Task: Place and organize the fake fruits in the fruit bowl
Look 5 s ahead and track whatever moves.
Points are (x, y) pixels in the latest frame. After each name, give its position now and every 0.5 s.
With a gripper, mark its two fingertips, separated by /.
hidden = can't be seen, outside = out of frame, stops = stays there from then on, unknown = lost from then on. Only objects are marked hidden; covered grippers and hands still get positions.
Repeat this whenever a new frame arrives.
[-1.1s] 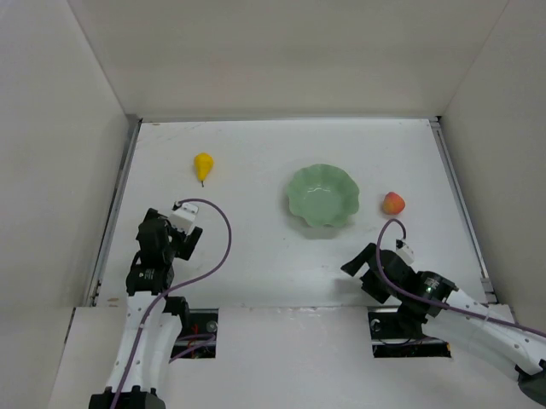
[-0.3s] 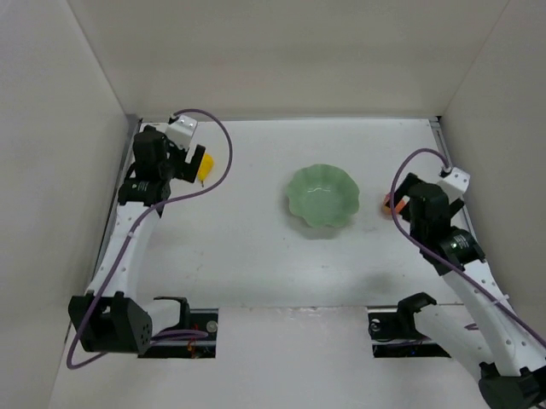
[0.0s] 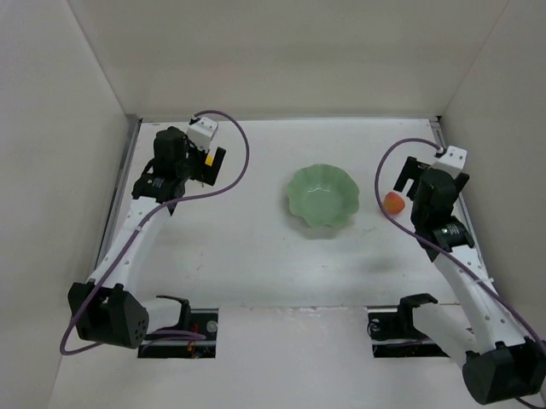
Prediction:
yellow pear: (203, 165) (203, 165) (203, 165) (203, 165) (203, 165) (203, 165) (244, 157) (295, 150) (327, 197) (330, 204) (330, 204)
red-orange peach: (393, 203) (392, 205) (390, 208) (361, 188) (328, 183) (314, 195) stops
robot's left gripper: (185, 154)/(215, 166) (178, 163)/(209, 173) (176, 164)/(207, 173) (176, 163)/(207, 172) (182, 166)/(210, 174) (191, 151)/(216, 157) (203, 160)/(215, 163) (308, 138)/(319, 149) (332, 179)/(348, 198) (306, 144)/(329, 164) (171, 161)/(201, 166)
robot's right gripper: (408, 173)/(441, 183) (382, 191)/(407, 203) (383, 201)/(397, 208) (371, 179)/(387, 186) (308, 182)/(334, 185) (320, 165)/(349, 169) (347, 161)/(377, 168) (362, 187)/(390, 199) (386, 194)/(413, 210) (394, 195)/(421, 213) (401, 204)/(428, 222)

